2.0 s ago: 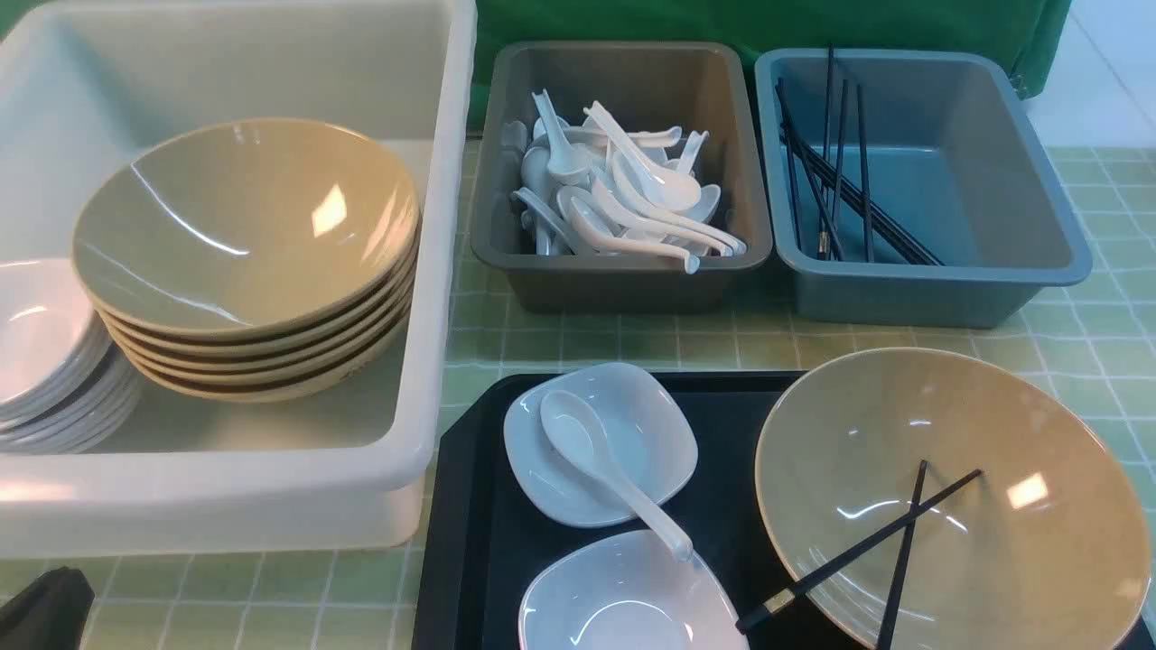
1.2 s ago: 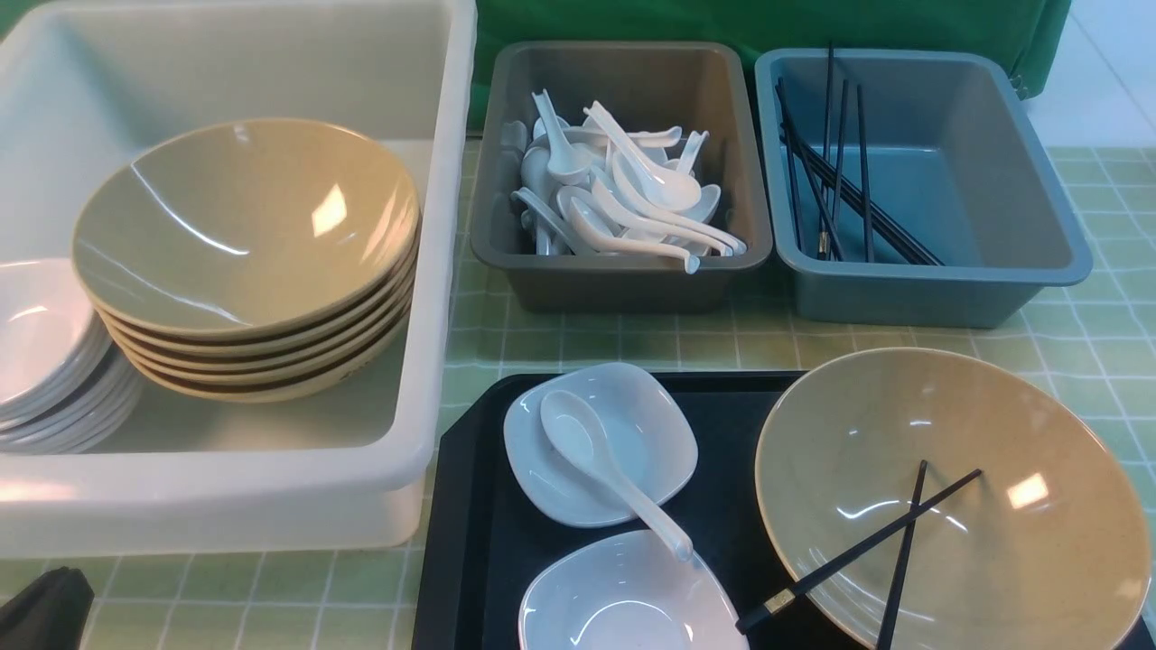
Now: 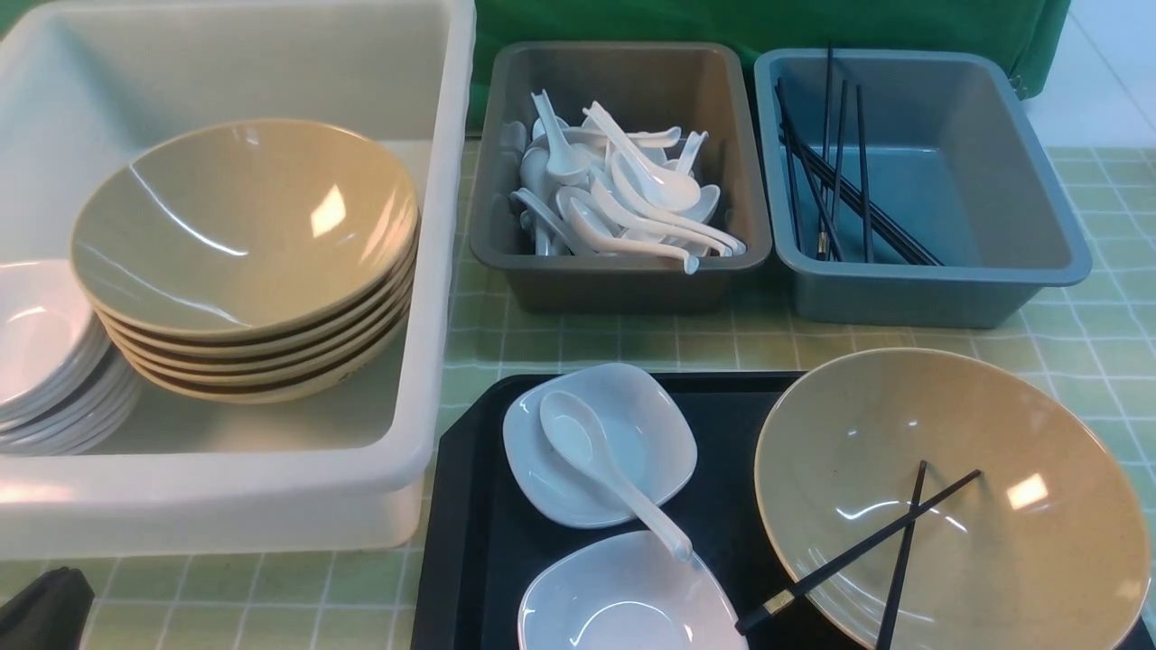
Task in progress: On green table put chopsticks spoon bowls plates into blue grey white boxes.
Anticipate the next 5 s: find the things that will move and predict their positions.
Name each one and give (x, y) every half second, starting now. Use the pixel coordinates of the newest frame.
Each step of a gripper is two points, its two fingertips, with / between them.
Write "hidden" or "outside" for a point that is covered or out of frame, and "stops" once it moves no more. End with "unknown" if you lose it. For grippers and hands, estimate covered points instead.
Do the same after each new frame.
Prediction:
black chopstick with gold band: (860, 551) (860, 551) (860, 551) (860, 551) (860, 551) (860, 551) (860, 551) (863, 564) (871, 598) (894, 617) (941, 581)
black chopstick with gold band: (901, 569) (901, 569) (901, 569) (901, 569) (901, 569) (901, 569) (901, 569) (901, 576) (901, 596) (896, 610) (945, 581)
robot's left gripper: (75, 586)/(75, 586) (60, 564)/(61, 564) outside outside (40, 275)/(40, 275) (292, 425)/(292, 425) (312, 422)/(312, 422) (329, 453)/(329, 453) (336, 467)/(336, 467) stops
robot's right gripper: outside outside outside outside outside (1022, 397)/(1067, 409) (882, 454)/(953, 499) (856, 510)/(924, 562) (844, 516)/(897, 553) (871, 553)/(877, 555) (883, 502)/(889, 504)

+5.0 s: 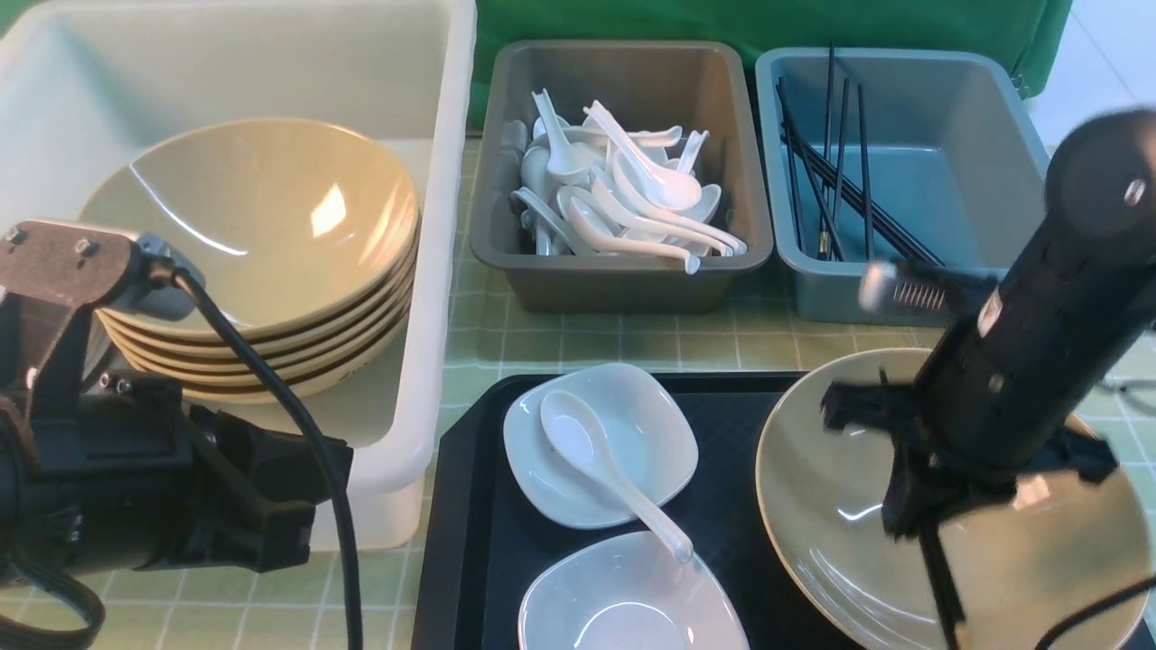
black chopstick with gold band: (941, 581) (956, 275) (883, 143) (850, 147) (807, 162) (789, 168) stops
black chopstick with gold band: (945, 581) (961, 271) (886, 139) (852, 144) (811, 162) (795, 170) stops
white soup spoon: (605, 464) (605, 464) (605, 464) (605, 464) (605, 464) (605, 464) (605, 464) (603, 469) (591, 439) (589, 233) (610, 205)
robot's left gripper: (338, 470)/(338, 470) (338, 448)/(338, 448) (363, 291)/(363, 291) (359, 169)/(359, 169) (372, 207)/(372, 207) (367, 302)/(367, 302) (247, 461)/(247, 461) (223, 472)/(223, 472) (226, 472)/(226, 473) (227, 473)/(227, 473) (253, 477)/(253, 477)
robot's right gripper: (883, 502)/(889, 504) (928, 184)/(933, 186) (866, 61)/(869, 63) (856, 118)/(862, 120) (854, 119)/(898, 133) (763, 137)/(813, 120) (615, 480)/(652, 437) (619, 535)/(655, 496) (640, 525)/(653, 512) (639, 244)/(657, 239) (646, 175)/(678, 177)

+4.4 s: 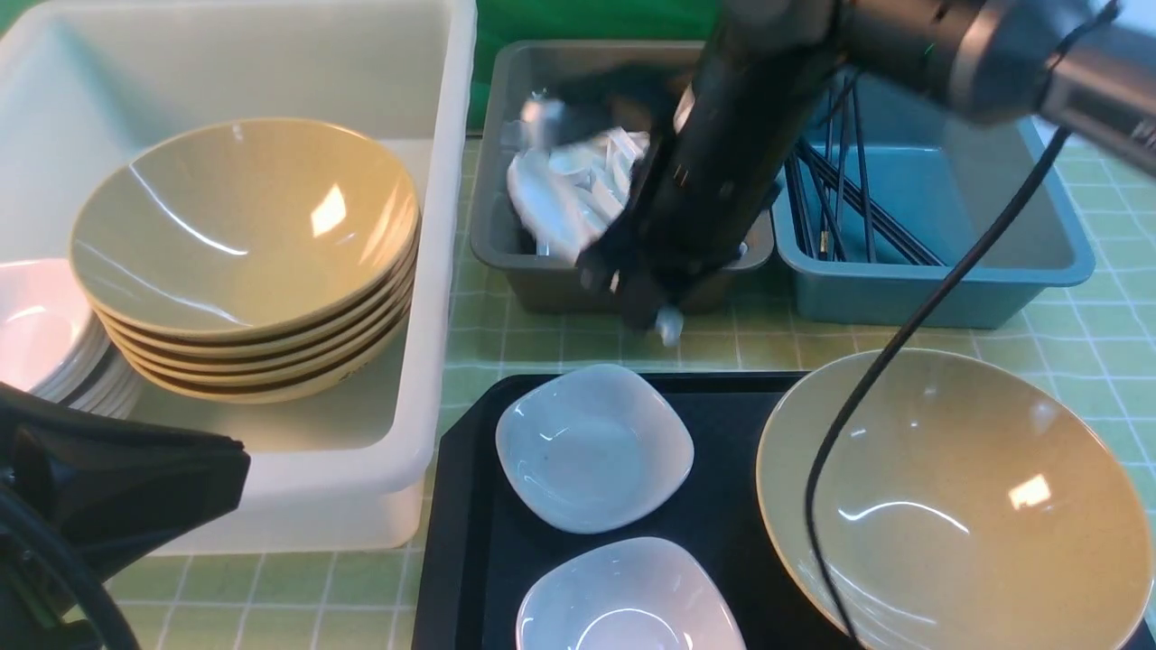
white soup spoon: (585, 238) (606, 211) (627, 183) (636, 172) (636, 172) (636, 172) (636, 172) hidden hidden (636, 172) (636, 172)
large tan bowl: (952, 513) (952, 513) (952, 513) (952, 513) (952, 513) (952, 513) (943, 493) (789, 235) (499, 171) (184, 170) (243, 203)
robot's left gripper: (227, 473)/(227, 473) (241, 454)/(241, 454) (318, 463)/(319, 463) (553, 343)/(569, 353) (721, 402)/(795, 437) (782, 460)/(822, 473) (803, 467)/(805, 467) (690, 198)/(692, 198) (182, 176)/(184, 174) (66, 226)/(68, 224) (133, 259)/(148, 246)
robot's right gripper: (624, 302)/(641, 295) (650, 169)/(671, 170) (713, 146)/(772, 137) (946, 47)/(993, 18) outside outside outside outside (959, 236)/(967, 223) (836, 285)/(842, 271) (837, 342)/(843, 326)

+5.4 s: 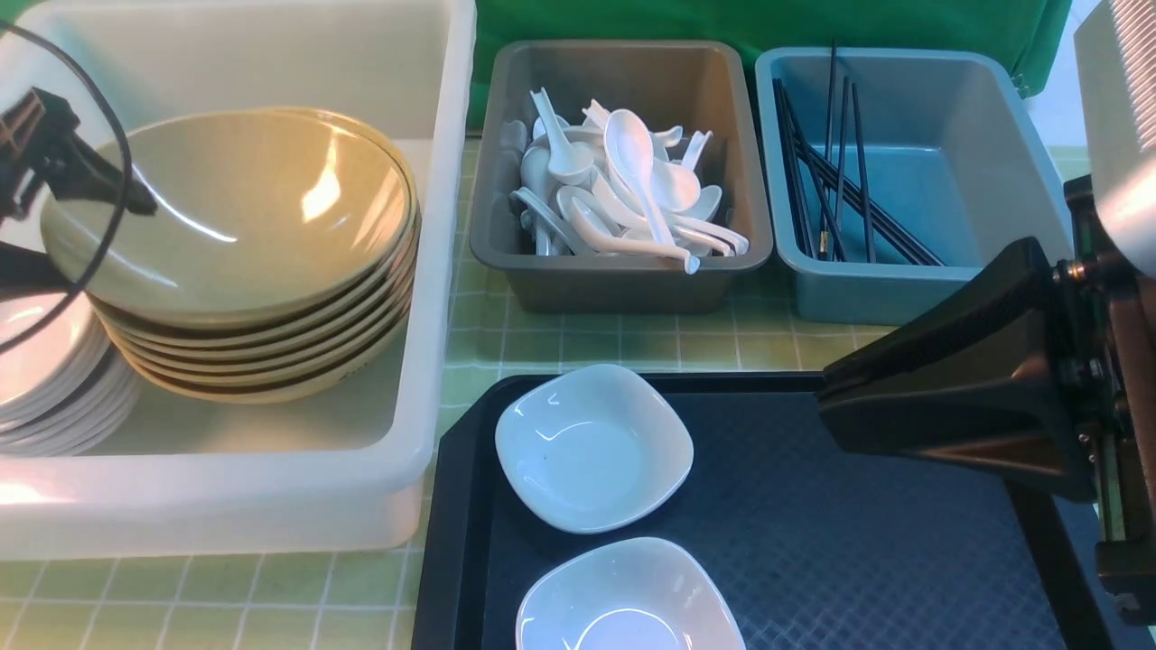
small white dish: (592, 448) (592, 448) (592, 448) (592, 448) (592, 448) (610, 478) (631, 388) (475, 245) hidden (4, 311) (7, 308)
robot's left gripper: (101, 263)/(162, 207) (4, 180)/(103, 137) (484, 300)/(544, 336) (543, 381)/(580, 430) (554, 385)/(589, 432) (570, 440)/(581, 454) (600, 379)/(602, 380) (495, 181)/(497, 182) outside outside outside
robot's right gripper: (837, 346)/(843, 327) (838, 355)/(844, 333) (844, 373)/(850, 347) (845, 381)/(852, 353) (851, 409)/(857, 377) (852, 414)/(858, 378) (852, 418)/(859, 379) (843, 396)/(851, 356) (811, 296)/(824, 256) (811, 312)/(825, 269) (813, 331)/(825, 286)

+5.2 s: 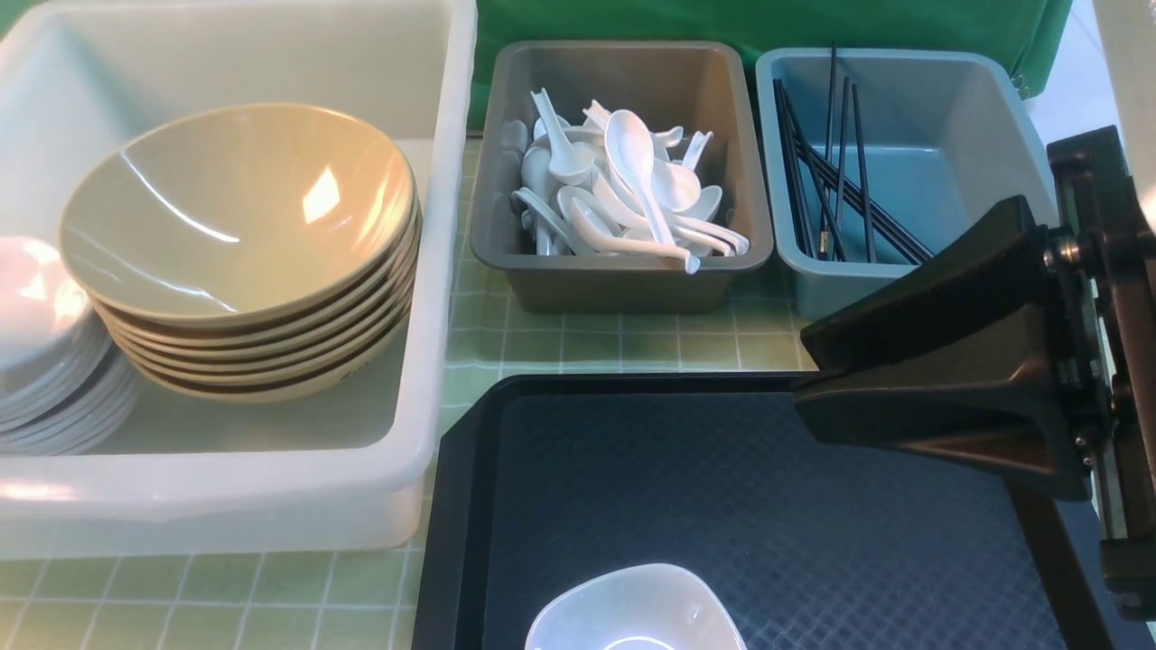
small white dish: (9, 307) (7, 336) (9, 328) (9, 327) (9, 327) hidden hidden (9, 327) stops
small white dish: (636, 641) (636, 641) (636, 641) (636, 641) (636, 641) (636, 641) (649, 644) (596, 445) (198, 149) (0, 206) (0, 283)
robot's left gripper: outside outside outside (257, 229)/(329, 252) (554, 464)/(597, 517) (594, 551)/(623, 607) (636, 613)/(639, 619) (604, 454)/(605, 456) outside outside outside
robot's right gripper: (813, 331)/(826, 285) (816, 359)/(828, 309) (817, 365)/(829, 312) (817, 365)/(829, 312) (818, 370)/(829, 317) (835, 447)/(840, 390) (833, 438)/(839, 381) (831, 429)/(838, 373) (818, 368)/(830, 315) (809, 301)/(825, 251) (809, 301)/(825, 250)

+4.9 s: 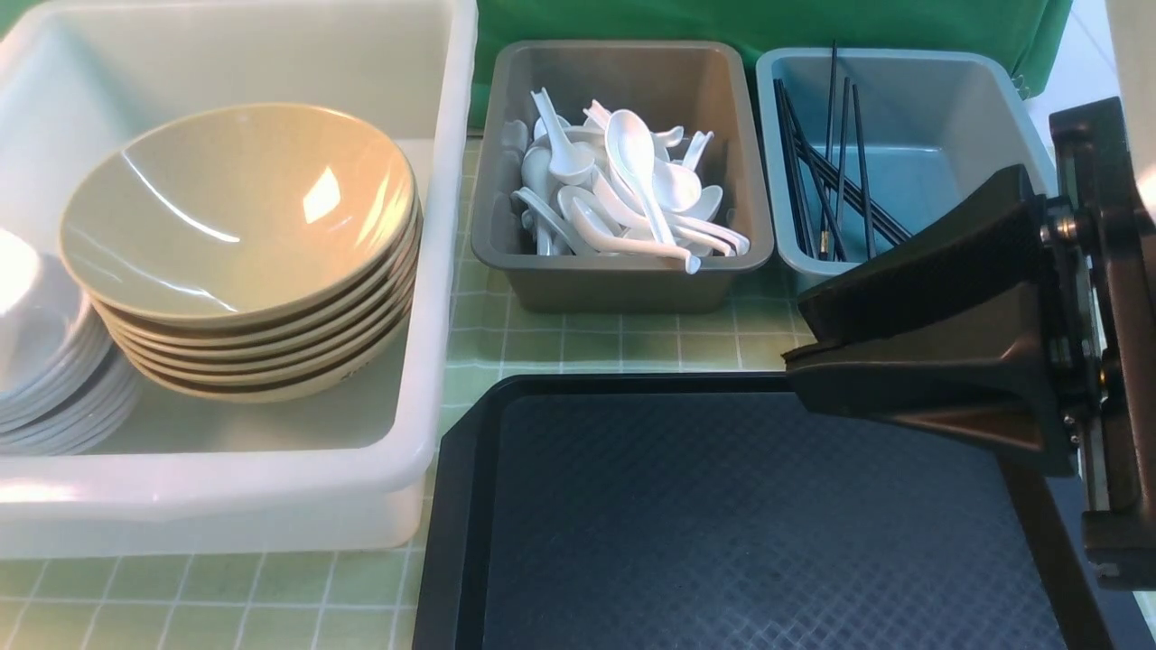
small white dish: (0, 280) (2, 296) (5, 313) stops
robot's left gripper: outside outside outside (289, 227)/(293, 227) (255, 447)/(255, 447) outside outside outside (75, 511)/(75, 511) (46, 589)/(46, 589) (94, 584)/(94, 584)
robot's right gripper: (809, 301)/(825, 250) (809, 301)/(825, 250) (813, 329)/(827, 276) (958, 194)/(992, 161) outside outside outside outside stops

